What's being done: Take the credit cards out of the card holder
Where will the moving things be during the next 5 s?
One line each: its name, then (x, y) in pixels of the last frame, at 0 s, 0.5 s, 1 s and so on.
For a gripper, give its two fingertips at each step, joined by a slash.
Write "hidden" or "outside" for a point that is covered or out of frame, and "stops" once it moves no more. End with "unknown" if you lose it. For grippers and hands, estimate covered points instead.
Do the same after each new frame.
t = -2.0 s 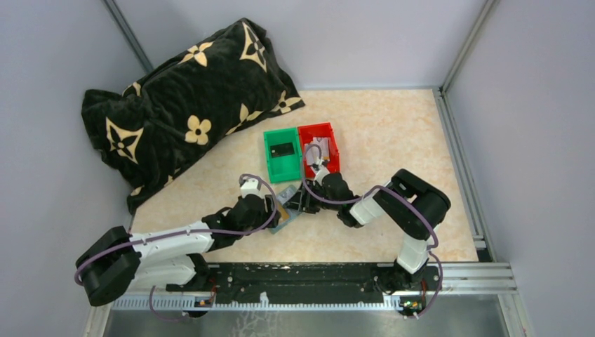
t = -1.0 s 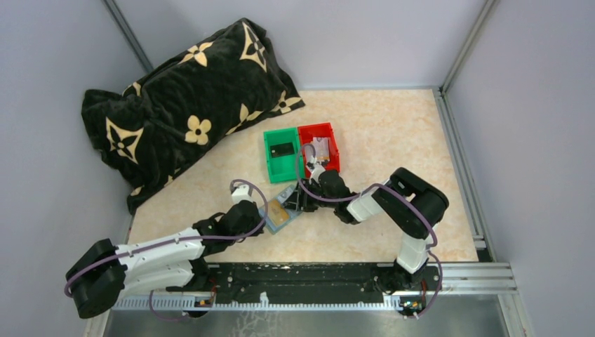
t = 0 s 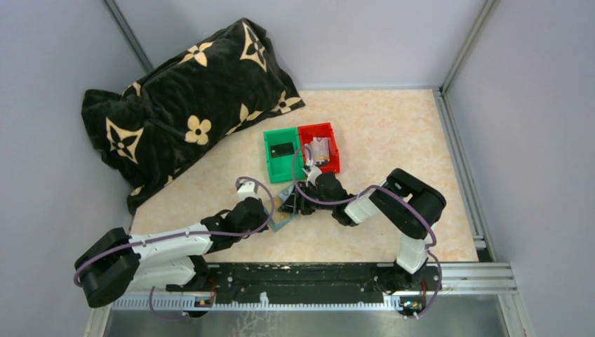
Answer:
robot's right gripper: (278, 209)/(285, 209) (277, 207)/(284, 207) (279, 210)/(286, 209) (279, 209)/(286, 209) (279, 210)/(286, 210) (276, 211)/(283, 211) (273, 211)/(279, 210) (269, 213)/(273, 212) (272, 214)/(272, 214) (278, 214)/(278, 214) (284, 213)/(285, 213)

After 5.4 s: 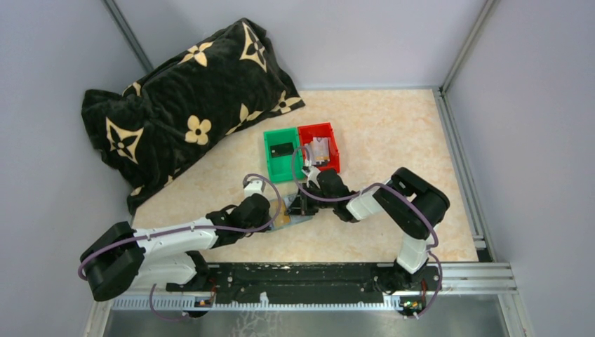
gold credit card: (283, 212) (289, 207) (294, 199) (313, 154) (318, 143) (321, 148) stops
robot's left gripper: (270, 219)/(270, 219) (269, 219)/(269, 219) (255, 214)/(272, 215) (266, 204)/(281, 208) (262, 207)/(277, 210) (261, 208)/(277, 212) (266, 209)/(279, 212) (276, 216)/(290, 216) (274, 212)/(286, 210) (281, 213)/(293, 211) (285, 212)/(293, 211)
robot's right gripper: (285, 212)/(285, 212) (293, 207)/(293, 207) (300, 197)/(300, 197) (319, 162)/(319, 162) (323, 137)/(323, 137) (318, 142)/(327, 143) (318, 140)/(319, 140) (312, 205)/(312, 205) (303, 204)/(303, 204) stops

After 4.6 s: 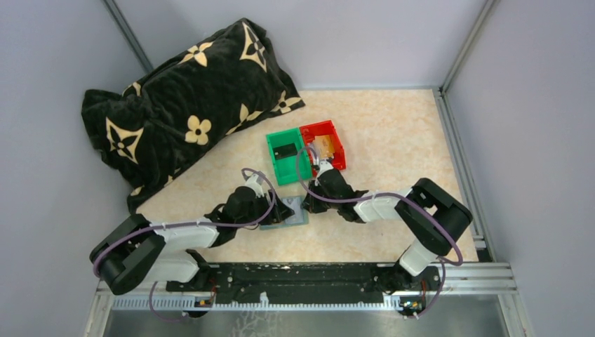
silver-white credit card: (294, 210) (292, 211) (291, 211) (292, 211) (291, 211) (287, 210) (280, 206) (274, 203) (279, 204) (296, 174) (321, 140)
robot's left gripper: (281, 213)/(293, 211) (285, 213)/(290, 212) (282, 211)/(287, 210) (287, 208)/(290, 208) (291, 211)/(294, 211) (283, 208)/(284, 207) (273, 209)/(273, 209) (274, 204)/(274, 204) (280, 206)/(280, 206) (272, 201)/(281, 204) (268, 208)/(280, 210)
robot's right gripper: (301, 205)/(301, 205) (301, 207)/(301, 207) (300, 208)/(300, 208) (299, 208)/(299, 208) (298, 208)/(298, 208) (297, 208)/(297, 208) (296, 208)/(296, 208) (287, 206)/(293, 204) (281, 202)/(281, 202) (300, 170)/(300, 170) (323, 140)/(323, 140)

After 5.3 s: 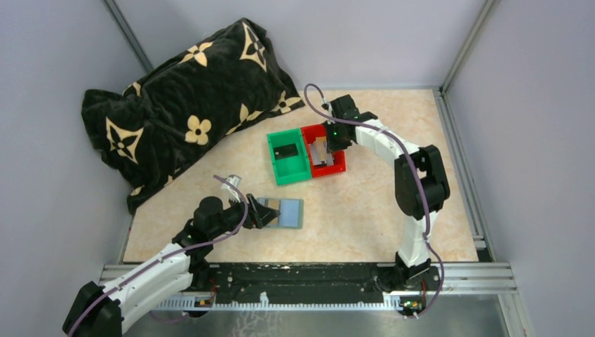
robot's left gripper: (267, 210)/(279, 212) (266, 211)/(279, 212) (266, 213)/(279, 214) (267, 213)/(280, 214) (265, 203)/(265, 203) (256, 210)/(265, 208) (259, 212)/(269, 210) (257, 214)/(271, 213) (262, 213)/(275, 211) (268, 210)/(279, 208) (273, 209)/(281, 207)
robot's right gripper: (328, 152)/(328, 152) (325, 150)/(325, 150) (322, 145)/(327, 144) (321, 129)/(326, 128) (287, 199)/(287, 199) (278, 225)/(278, 225) (276, 221)/(276, 221) (280, 215)/(280, 215) (280, 217)/(280, 217) (276, 216)/(276, 216) (288, 216)/(288, 216)

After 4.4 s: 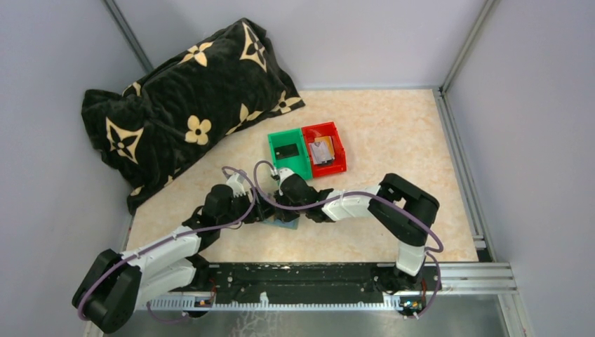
gold credit card: (271, 209) hidden hidden hidden (291, 211) (290, 210) (291, 210) (289, 207) (289, 207) (283, 204) (280, 205)
robot's left gripper: (266, 210)/(278, 209) (272, 209)/(280, 207) (281, 213)/(289, 211) (292, 211)/(302, 210) (283, 211)/(296, 209) (283, 211)/(296, 210) (285, 211)/(294, 210) (288, 210)/(297, 207) (293, 209)/(300, 207) (285, 206)/(292, 204) (278, 211)/(284, 209)
robot's right gripper: (276, 216)/(276, 216) (283, 217)/(283, 217) (299, 198)/(299, 198) (314, 202)/(314, 202) (307, 211)/(307, 211) (303, 211)/(303, 211) stops

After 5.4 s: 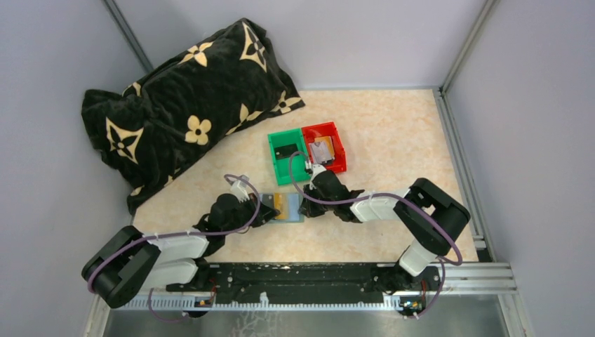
gold credit card: (278, 207) (272, 202) (287, 208) (295, 217) (296, 211) (298, 168) (293, 160) (288, 152) (285, 149) (285, 151) (289, 154)
robot's left gripper: (279, 211)/(279, 211) (266, 206)/(266, 206) (285, 215)/(285, 215) (287, 221)/(287, 221) (287, 219)/(287, 220) (260, 195)/(270, 198) (254, 196)/(265, 197) (253, 197)/(265, 198) (252, 199)/(264, 200) stops
robot's right gripper: (299, 211)/(299, 211) (301, 213)/(301, 213) (294, 197)/(298, 192) (296, 204)/(299, 197) (298, 210)/(298, 210) (303, 155)/(303, 155) (296, 133)/(296, 133) (289, 143)/(289, 143) (285, 146)/(285, 146) (285, 142)/(289, 142) (291, 135)/(294, 134)

